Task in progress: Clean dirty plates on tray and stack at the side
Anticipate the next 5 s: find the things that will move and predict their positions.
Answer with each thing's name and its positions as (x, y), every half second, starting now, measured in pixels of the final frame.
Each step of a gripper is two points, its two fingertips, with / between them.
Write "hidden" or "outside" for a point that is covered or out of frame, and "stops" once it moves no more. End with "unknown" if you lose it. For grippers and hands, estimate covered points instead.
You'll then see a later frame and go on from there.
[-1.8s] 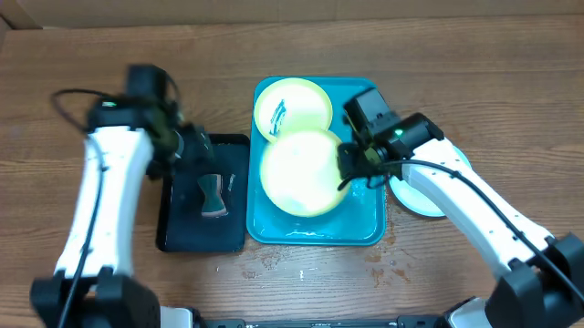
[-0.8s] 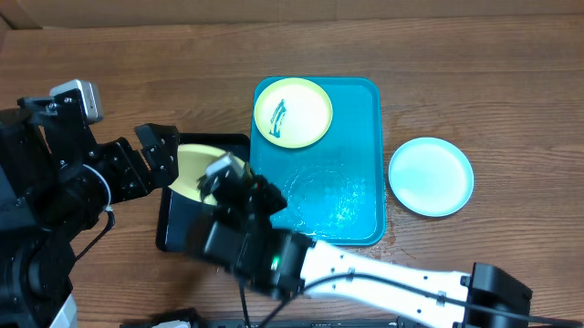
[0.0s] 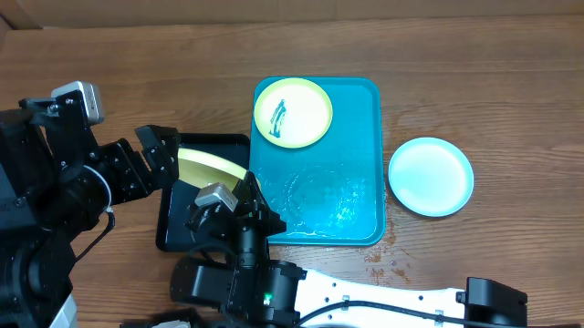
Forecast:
yellow plate: (212, 174) (212, 173) (252, 140) (337, 125) (428, 151) (431, 176) stops
yellow plate: (293, 112) (293, 112) hidden hidden (293, 112) (293, 112) (293, 112) (297, 117) (315, 142) (308, 175) (307, 178)
robot's left gripper: (120, 152)/(176, 134) (119, 154)/(175, 135) (117, 155)/(174, 136) (117, 154)/(174, 134) (119, 150)/(175, 130) (122, 146)/(176, 126) (125, 142)/(178, 121) (129, 139)/(180, 116) (134, 162)/(187, 143) (137, 164)/(191, 150) (178, 176)/(211, 167)
robot's right gripper: (254, 175)/(254, 175) (254, 175)/(254, 175) (277, 151)/(277, 151) (392, 114)/(392, 114) (459, 190)/(461, 191) (422, 107)/(440, 112) (326, 94)/(350, 90) (332, 115)/(333, 115) (357, 136)/(357, 136) (347, 172)/(347, 172) (353, 162)/(363, 162)

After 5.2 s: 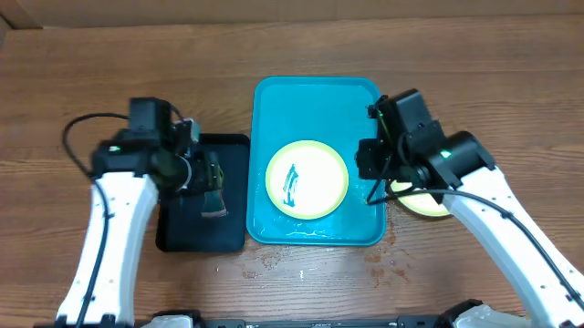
green sponge: (212, 195) (212, 195) (217, 195) (228, 190) (224, 175) (219, 160) (248, 163) (293, 177) (301, 188) (294, 176) (308, 187)
robot's left gripper: (193, 185)/(222, 178) (210, 197)/(217, 195) (219, 186)/(222, 185) (225, 192)/(237, 189) (229, 191)/(230, 191) (223, 172)/(223, 172) (248, 135)/(249, 134) (305, 173)/(305, 173) (293, 184)/(293, 184) (298, 164)/(298, 164) (325, 198)/(325, 198)
robot's right gripper: (357, 161)/(368, 160) (357, 172)/(369, 171) (358, 172)/(370, 172) (359, 174)/(370, 174) (360, 175)/(370, 174) (377, 163)/(386, 165) (349, 179)/(358, 179) (348, 185)/(348, 185) stops

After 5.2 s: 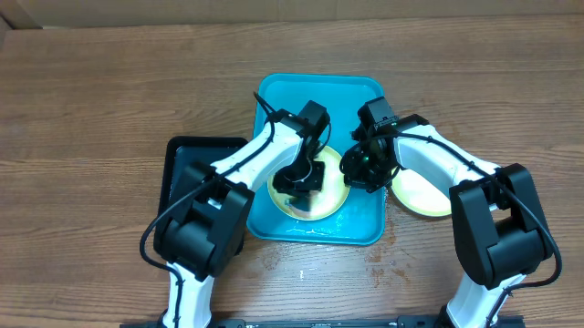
yellow plate: (308, 180) (306, 178) (308, 179) (308, 180) (306, 180) (307, 180) (309, 180) (310, 174) (201, 177) (193, 179) (198, 170)
green sponge: (299, 195) (280, 178) (311, 166) (299, 178) (276, 177) (265, 149) (217, 180) (217, 196) (217, 196) hidden hidden
robot's left gripper: (301, 194)/(301, 195) (270, 172)/(270, 172) (319, 162)/(319, 162) (299, 171)/(299, 171) (268, 171)/(268, 172) (263, 141)/(264, 141) (214, 173)/(215, 173) (197, 169)/(231, 162) (122, 164)/(186, 150) (103, 189)/(170, 176) (103, 189)/(170, 176)
robot's right gripper: (348, 185)/(349, 185) (346, 185)/(346, 185) (348, 185)/(348, 185) (348, 185)/(348, 185) (346, 184)/(346, 184) (347, 185)/(347, 185) (348, 183)/(351, 183) (350, 173)/(350, 173) (252, 161)/(252, 161) (238, 174)/(239, 174) (260, 157)/(260, 157)

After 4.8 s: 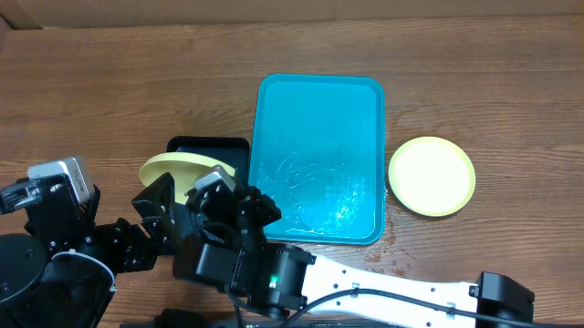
yellow plate: (189, 180) (209, 158) (207, 166) (210, 164) (242, 142) (368, 127) (428, 169) (429, 172) stops
robot's right gripper: (243, 173)/(243, 173) (266, 149)/(266, 148) (253, 177)/(253, 177) (256, 178)/(256, 178) (291, 136)/(291, 136) (425, 150)/(425, 150) (450, 198)/(458, 205) (394, 168)/(433, 180) (405, 180)/(452, 174) (419, 197)/(468, 190) (413, 191)/(459, 181)

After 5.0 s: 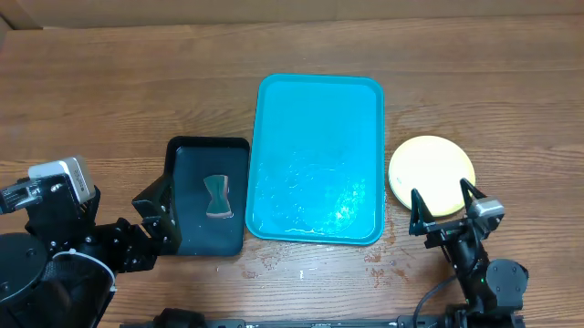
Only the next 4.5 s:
robot's left gripper: (104, 189)/(170, 176) (104, 189)/(170, 176) (100, 195)/(167, 181) (162, 130)/(220, 137) (169, 184)/(219, 190) (181, 191)/(227, 196) stops

